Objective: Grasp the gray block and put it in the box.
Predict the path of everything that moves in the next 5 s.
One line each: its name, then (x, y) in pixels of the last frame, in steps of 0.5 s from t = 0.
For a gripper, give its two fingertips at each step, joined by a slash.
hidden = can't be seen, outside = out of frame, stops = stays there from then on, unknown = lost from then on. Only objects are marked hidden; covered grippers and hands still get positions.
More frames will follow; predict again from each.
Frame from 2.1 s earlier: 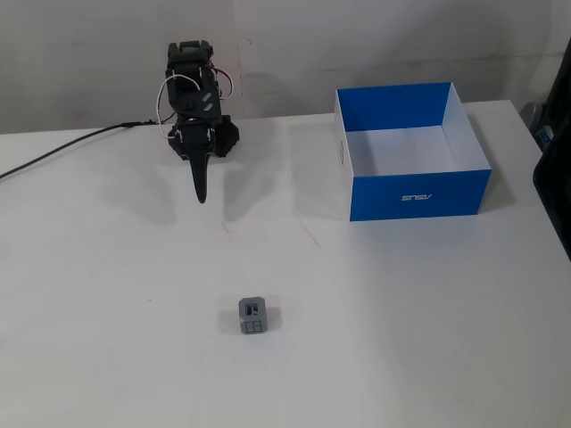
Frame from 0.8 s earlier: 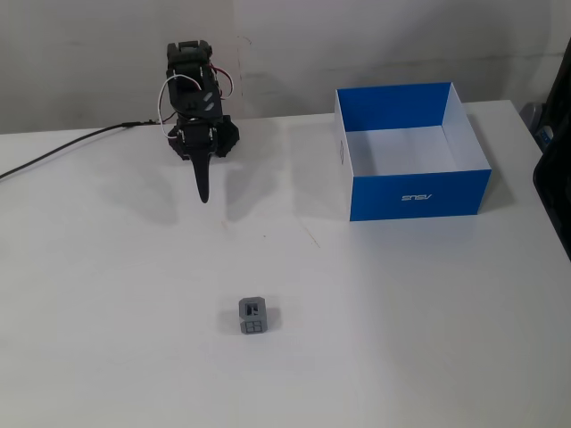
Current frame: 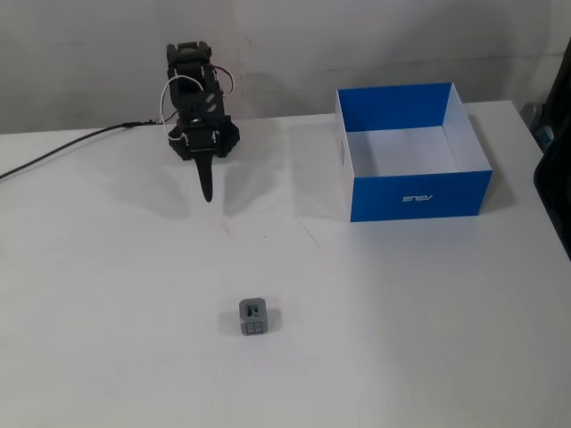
black gripper: (209, 202)/(208, 198) (199, 183)/(198, 180) (201, 170)/(200, 168) (214, 176)/(213, 174) (225, 199)/(219, 193) (230, 223)/(220, 211) (229, 243)/(219, 229) (231, 259)/(221, 243) (237, 276)/(223, 255) (242, 290)/(227, 266) (248, 298)/(233, 275)

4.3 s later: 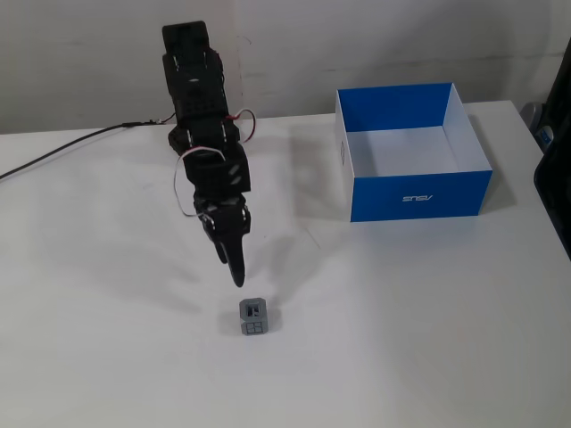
gray block: (253, 316) (253, 316) (253, 316) (253, 316) (250, 316) (240, 306) (240, 273) (242, 236) (258, 195) (308, 154) (346, 122)
black gripper: (240, 286)/(225, 263) (246, 295)/(231, 272) (252, 303)/(237, 280) (257, 310)/(242, 287) (248, 312)/(235, 289) (239, 300)/(231, 289) (239, 267)/(233, 259) (241, 229)/(235, 223) (255, 186)/(248, 184) (304, 144)/(293, 146) (342, 113)/(330, 118)

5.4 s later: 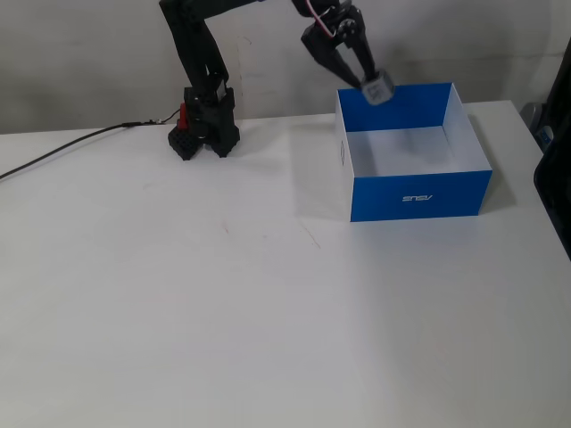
gray block: (377, 87) (389, 100) hidden hidden hidden hidden hidden hidden hidden hidden hidden
black gripper: (372, 78)/(360, 87) (392, 62)/(372, 75) (390, 80)/(364, 93) (325, 128)/(316, 130) (247, 172)/(244, 170) (213, 197)/(212, 193) (207, 206)/(207, 203) (205, 213)/(205, 209) (205, 216)/(205, 212) (211, 202)/(211, 199) (211, 202)/(211, 198)

